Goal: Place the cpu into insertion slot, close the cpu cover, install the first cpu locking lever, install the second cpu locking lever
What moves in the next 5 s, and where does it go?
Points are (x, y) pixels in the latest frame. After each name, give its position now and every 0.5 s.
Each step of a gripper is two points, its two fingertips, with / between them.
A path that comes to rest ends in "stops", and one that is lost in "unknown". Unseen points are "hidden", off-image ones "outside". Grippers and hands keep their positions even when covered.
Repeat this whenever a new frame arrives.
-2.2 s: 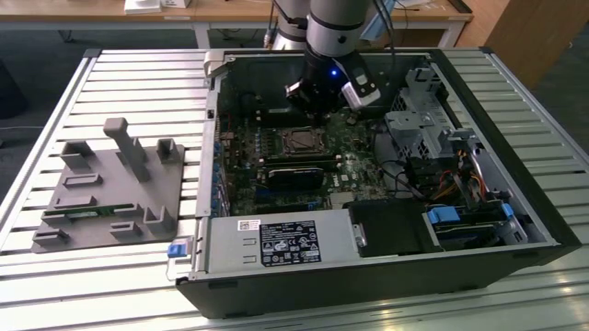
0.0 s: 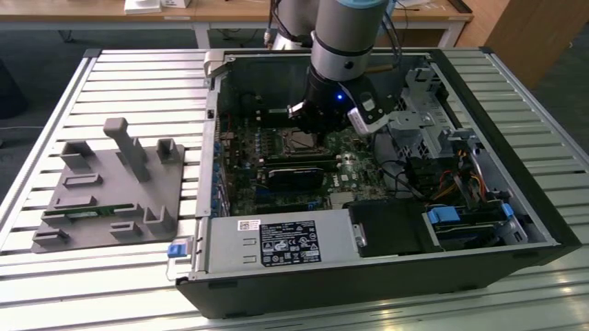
gripper: (318, 149)/(317, 149) (318, 152)/(318, 152) (316, 153)/(315, 153) (313, 150)/(313, 150) (312, 151)/(312, 151) (303, 153)/(303, 153) (300, 155)/(299, 155) (299, 158)/(298, 158) (298, 159)/(298, 159) (297, 158)/(297, 158) (293, 159)/(292, 159)

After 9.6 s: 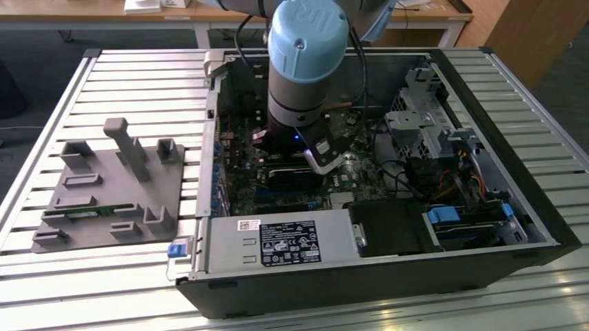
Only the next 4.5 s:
gripper: (286, 163)/(285, 163) (285, 162)/(284, 162) (284, 161)/(284, 161) (284, 161)/(283, 161) (283, 161)/(282, 161) (282, 161)/(282, 161) (282, 159)/(282, 159) (282, 155)/(282, 155) (282, 150)/(282, 150) (282, 145)/(282, 145)

